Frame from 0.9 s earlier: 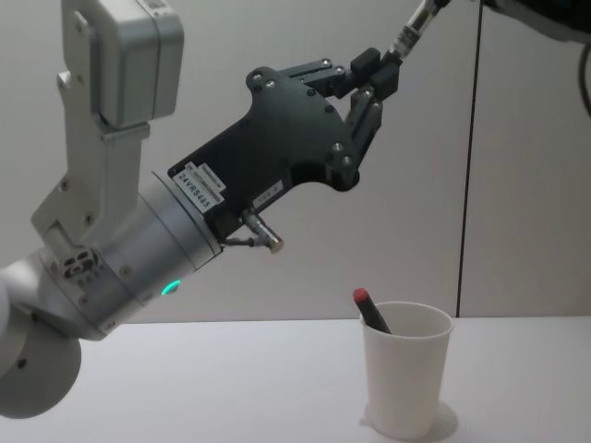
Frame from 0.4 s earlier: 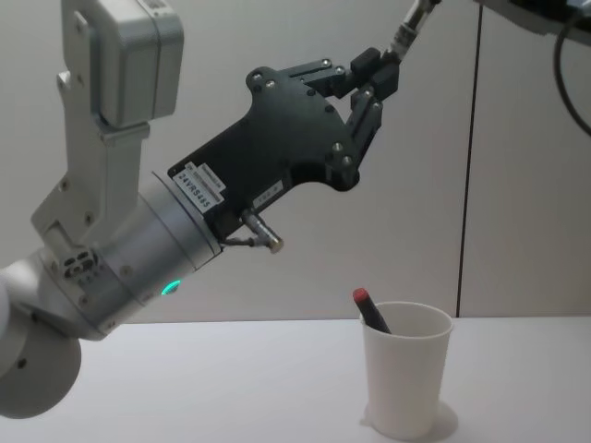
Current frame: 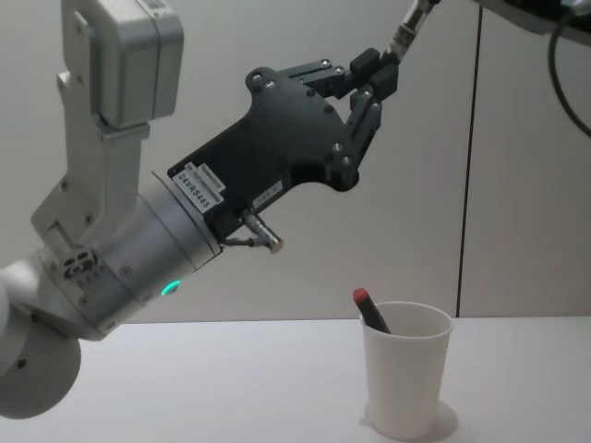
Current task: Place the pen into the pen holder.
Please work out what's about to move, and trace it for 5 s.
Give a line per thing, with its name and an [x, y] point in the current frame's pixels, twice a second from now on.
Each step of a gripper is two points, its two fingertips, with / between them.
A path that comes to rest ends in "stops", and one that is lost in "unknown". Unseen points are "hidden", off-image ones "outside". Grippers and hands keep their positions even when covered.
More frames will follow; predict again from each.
black and clear pen: [404, 36] [403, 37] [406, 37] [435, 54] [465, 70] [480, 108] [471, 175] [445, 246] [427, 340] [413, 349] [398, 359]
left gripper: [378, 55]/[392, 64] [372, 42]/[406, 70] [356, 28]/[428, 85] [352, 26]/[430, 88] [348, 24]/[433, 91] stops
right gripper: outside outside outside outside outside [470, 63]/[487, 64] [457, 138]/[473, 139] [427, 195]/[445, 193] [399, 223]/[433, 218] [388, 230]/[436, 222] [376, 237]/[440, 226]

